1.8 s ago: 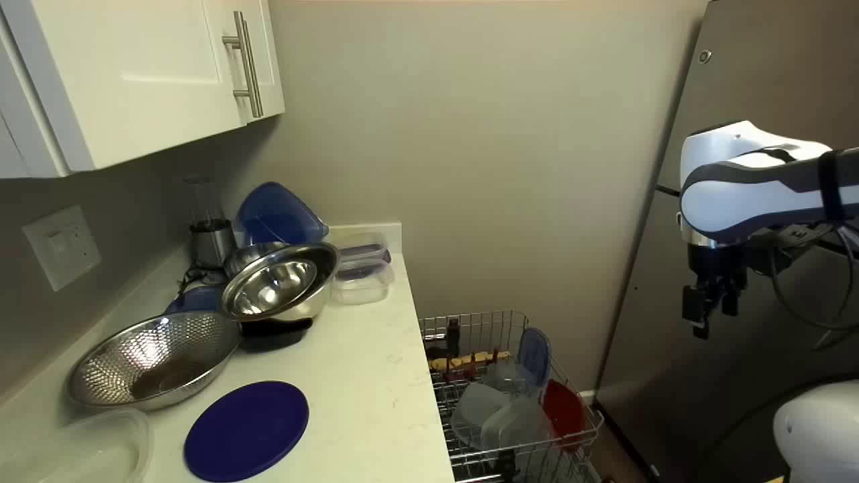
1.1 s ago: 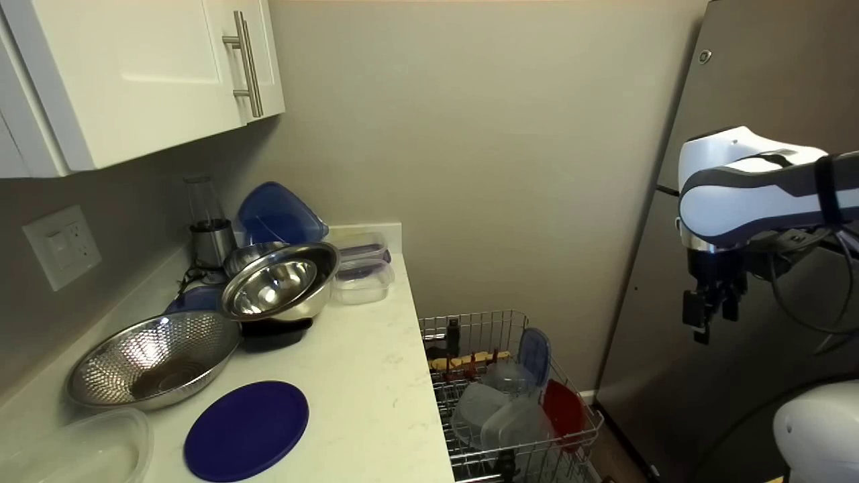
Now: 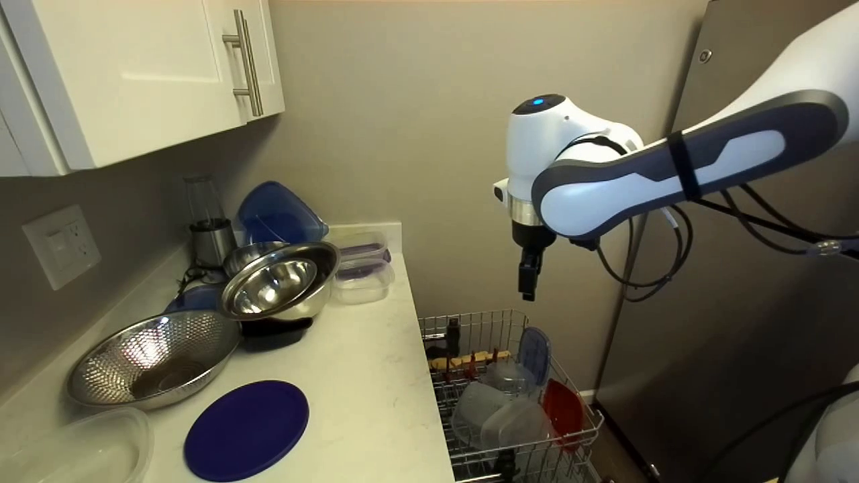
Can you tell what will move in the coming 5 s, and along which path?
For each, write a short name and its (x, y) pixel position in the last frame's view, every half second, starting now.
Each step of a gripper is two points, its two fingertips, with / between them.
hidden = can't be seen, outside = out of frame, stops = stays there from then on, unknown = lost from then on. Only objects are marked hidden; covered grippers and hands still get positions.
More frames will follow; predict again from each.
gripper: (539, 266)/(531, 297) (492, 287)/(486, 319) (476, 290)/(474, 323) (476, 290)/(474, 323) (446, 286)/(442, 320) (392, 309)/(382, 343) (346, 312)/(332, 346) (324, 330)/(310, 365) (336, 347)/(314, 379) (336, 350)/(311, 381) (329, 359)/(304, 391)

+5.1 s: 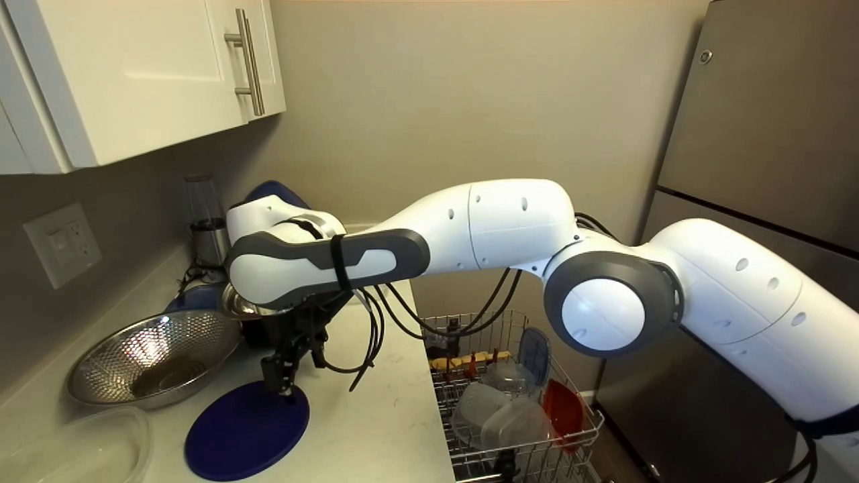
round blue lid: (247, 431) (247, 431) (247, 431) (246, 432) (249, 431) (256, 429) (262, 428) (273, 429) (310, 441) (336, 450) (360, 457)
gripper: (322, 366)/(297, 399) (307, 369)/(278, 401) (298, 383)/(266, 419) (302, 388)/(268, 425) (309, 388)/(271, 423) (320, 388)/(278, 420) (333, 399)/(289, 431) (360, 404)/(316, 435) (404, 417)/(359, 450) (472, 440)/(423, 472) (524, 443)/(474, 476)

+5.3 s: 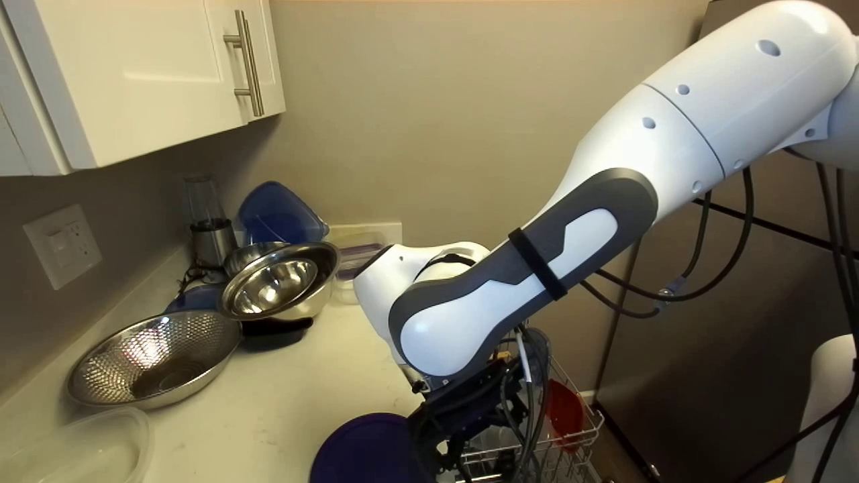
round blue lid: (373, 462) (373, 462) (373, 461) (375, 459) (390, 454) (410, 450) (406, 453) stops
gripper: (523, 444)/(474, 477) (497, 430)/(451, 467) (458, 406)/(418, 447) (450, 417)/(413, 457) (475, 401)/(440, 438) (500, 401)/(464, 436) (479, 402)/(440, 436) (479, 400)/(438, 433) (500, 410)/(455, 438) (554, 409)/(500, 427) (558, 443)/(502, 441)

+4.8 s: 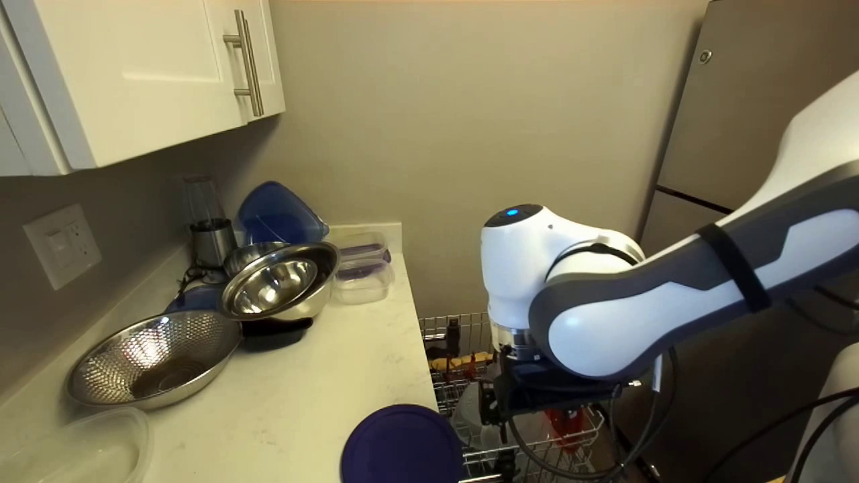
gripper: (564, 427)/(508, 436) (555, 446)/(498, 437) (618, 385)/(559, 387) (603, 352)/(547, 352) (558, 331)/(510, 330) (526, 366)/(481, 357) (513, 374)/(467, 363) (507, 374)/(459, 366) (504, 385)/(456, 376) (492, 392)/(452, 380) (475, 381)/(449, 371)

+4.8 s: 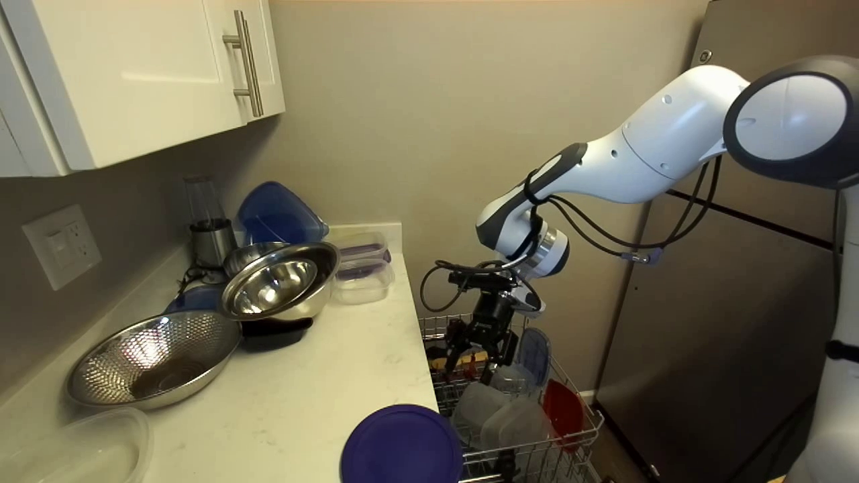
round blue lid: (401, 455) (401, 455) (401, 455) (401, 455) (401, 455) (401, 455) (401, 455) (401, 455) (402, 454) (405, 448) (410, 436)
gripper: (484, 384)/(451, 372) (462, 382)/(443, 375) (454, 387)/(445, 389) (463, 402)/(455, 409) (459, 402)/(451, 412) (450, 410)/(442, 421) (473, 426)/(459, 443) (462, 423)/(452, 440) (449, 422)/(449, 437) (446, 427)/(448, 434) (448, 423)/(449, 426)

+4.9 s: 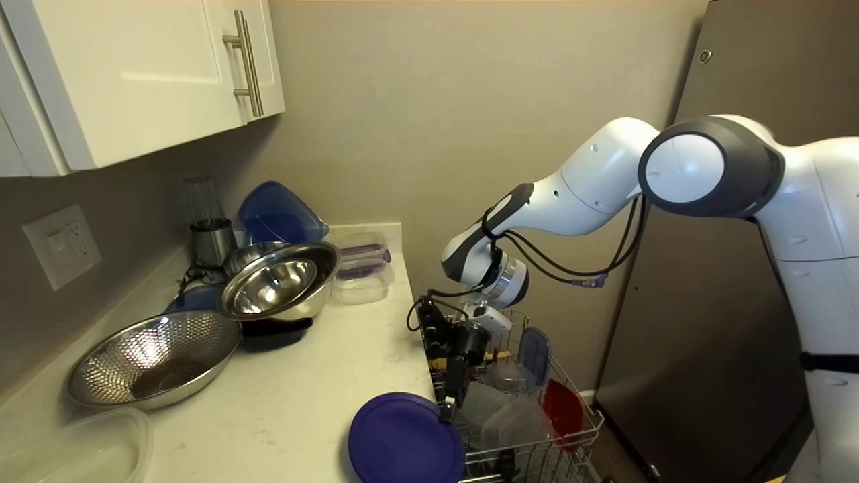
round blue lid: (407, 444) (418, 413) (429, 382) (443, 351) (469, 322) (473, 325) (474, 333) (483, 355) (473, 384) (478, 383) (474, 373)
gripper: (448, 424)/(449, 427) (449, 409)/(450, 411) (464, 359)/(464, 361) (482, 332)/(482, 334) (507, 311)/(508, 312) (513, 311)/(515, 312) (501, 322)/(503, 322) (511, 343)/(514, 342) (498, 371)/(501, 370) (503, 372)/(506, 370) (496, 362)/(499, 360)

